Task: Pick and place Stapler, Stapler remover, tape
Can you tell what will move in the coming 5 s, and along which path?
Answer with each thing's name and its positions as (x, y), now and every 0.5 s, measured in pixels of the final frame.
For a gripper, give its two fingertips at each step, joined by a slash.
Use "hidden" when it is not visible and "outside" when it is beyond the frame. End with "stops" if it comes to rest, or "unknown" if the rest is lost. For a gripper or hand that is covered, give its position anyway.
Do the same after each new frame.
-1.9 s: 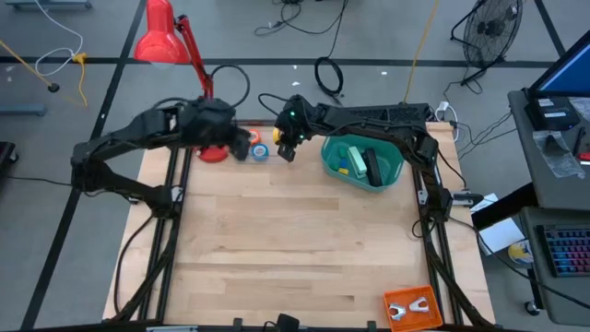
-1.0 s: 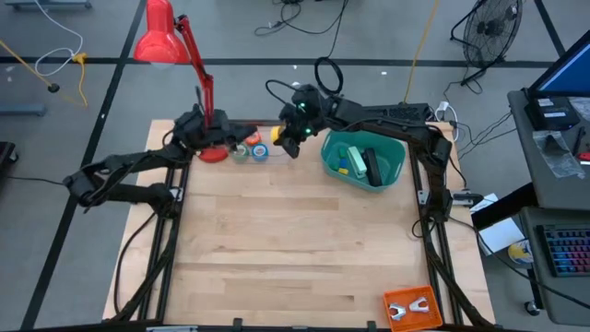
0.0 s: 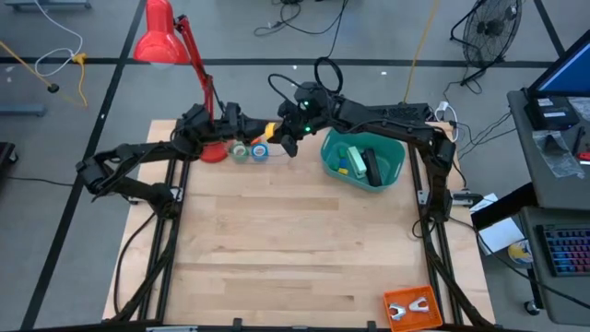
yellow tape roll: (271, 131) (272, 133) (271, 134) (270, 135) (267, 137) hidden hidden (276, 145) stops
robot's left gripper: (272, 129)/(270, 124) (272, 134)/(271, 129) (273, 138)/(271, 133) (272, 139)/(272, 138) (269, 139)/(268, 139) (281, 144)/(281, 144) (285, 139)/(287, 140) (279, 145)/(280, 146) (279, 147)/(280, 148) (279, 146)/(283, 149) (276, 137)/(283, 143)
robot's right gripper: (267, 144)/(268, 143) (271, 143)/(271, 141) (271, 142)/(272, 140) (269, 146)/(270, 143) (279, 141)/(281, 133) (307, 145)/(310, 137) (307, 159)/(310, 149) (310, 162)/(312, 152) stops

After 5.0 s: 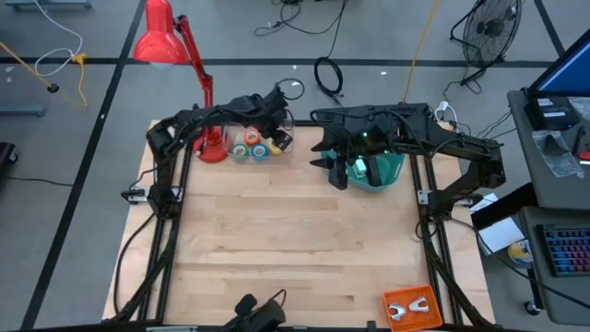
teal plastic bin: (363, 157) (363, 157) (363, 157) (363, 157) (363, 157) (363, 155) (362, 145) stops
robot's left gripper: (276, 137)/(283, 143) (280, 135)/(285, 140) (293, 173)/(293, 174) (291, 175)/(291, 175) (291, 174)/(291, 174) (291, 174)/(291, 174) (290, 174)/(290, 175) stops
robot's right gripper: (311, 163)/(313, 152) (310, 158)/(312, 147) (319, 161)/(319, 161) (355, 214)/(355, 214) (370, 210)/(370, 210) (371, 188)/(371, 188) (371, 172)/(371, 172) (372, 176)/(372, 176) (357, 169)/(357, 169) (341, 191)/(341, 191) (391, 236)/(391, 236)

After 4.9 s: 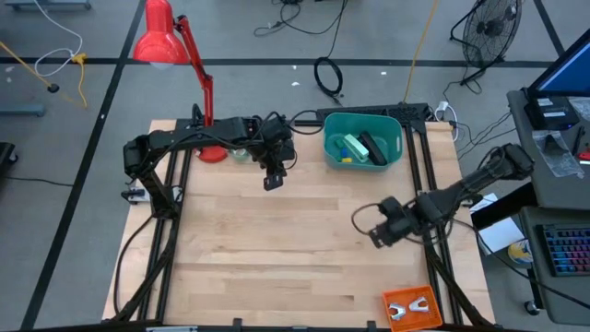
robot's left gripper: (286, 175)/(286, 175) (286, 176)/(286, 176) (286, 175)/(286, 176) (286, 176)/(286, 176) (287, 178)/(287, 178) (283, 158)/(283, 159) (261, 151)/(261, 151) (241, 172)/(241, 172) (248, 173)/(248, 173) (251, 179)/(251, 179) (226, 157)/(226, 157)
robot's right gripper: (384, 232)/(384, 232) (411, 258)/(411, 258) (417, 282)/(417, 282) (424, 289)/(424, 289) (419, 269)/(419, 269) (379, 217)/(379, 217) (350, 180)/(350, 180) (349, 178)/(349, 178) (349, 178)/(349, 178) (349, 177)/(349, 177) (342, 171)/(342, 171)

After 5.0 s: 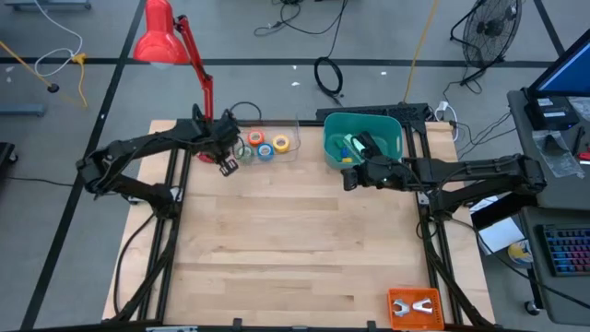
robot's left gripper: (226, 157)/(226, 157) (223, 141)/(223, 141) (228, 138)/(228, 138) (231, 143)/(231, 143) (235, 145)/(235, 145) (241, 142)/(241, 142) (246, 167)/(246, 167) (243, 169)/(243, 169) (241, 161)/(241, 161) (239, 157)/(239, 157) (245, 166)/(245, 166)

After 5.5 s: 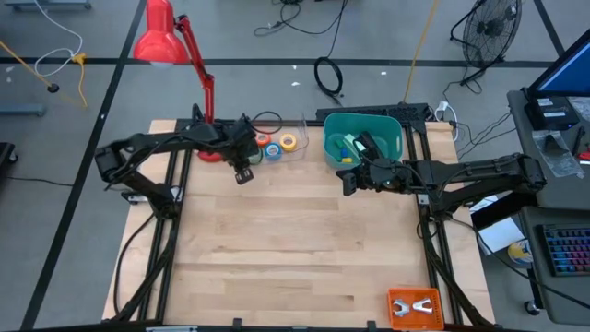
robot's left gripper: (249, 167)/(249, 167) (249, 159)/(249, 159) (249, 157)/(249, 157) (255, 167)/(255, 167) (260, 164)/(260, 164) (262, 153)/(262, 153) stops
robot's right gripper: (337, 173)/(337, 173) (337, 172)/(337, 172) (337, 172)/(337, 172) (347, 189)/(347, 189) (371, 181)/(371, 181) (368, 183)/(368, 183) (365, 180)/(365, 180) (366, 172)/(366, 172) (367, 167)/(367, 167) (364, 168)/(364, 168) (329, 186)/(329, 186)

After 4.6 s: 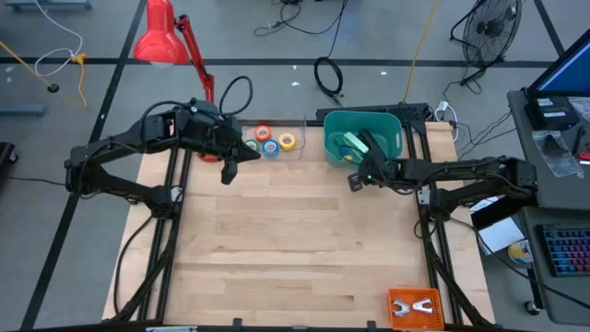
robot's left gripper: (261, 157)/(261, 157) (261, 155)/(261, 155) (274, 152)/(274, 152) (288, 150)/(288, 150) (288, 149)/(288, 149) (289, 153)/(289, 153) (288, 150)/(288, 150) (271, 165)/(271, 165) (241, 174)/(241, 174) (231, 182)/(231, 182) (231, 186)/(231, 186)
robot's right gripper: (361, 170)/(361, 170) (325, 190)/(325, 190) (350, 194)/(350, 194) (366, 208)/(366, 208) (368, 206)/(368, 206) (367, 201)/(367, 201) stops

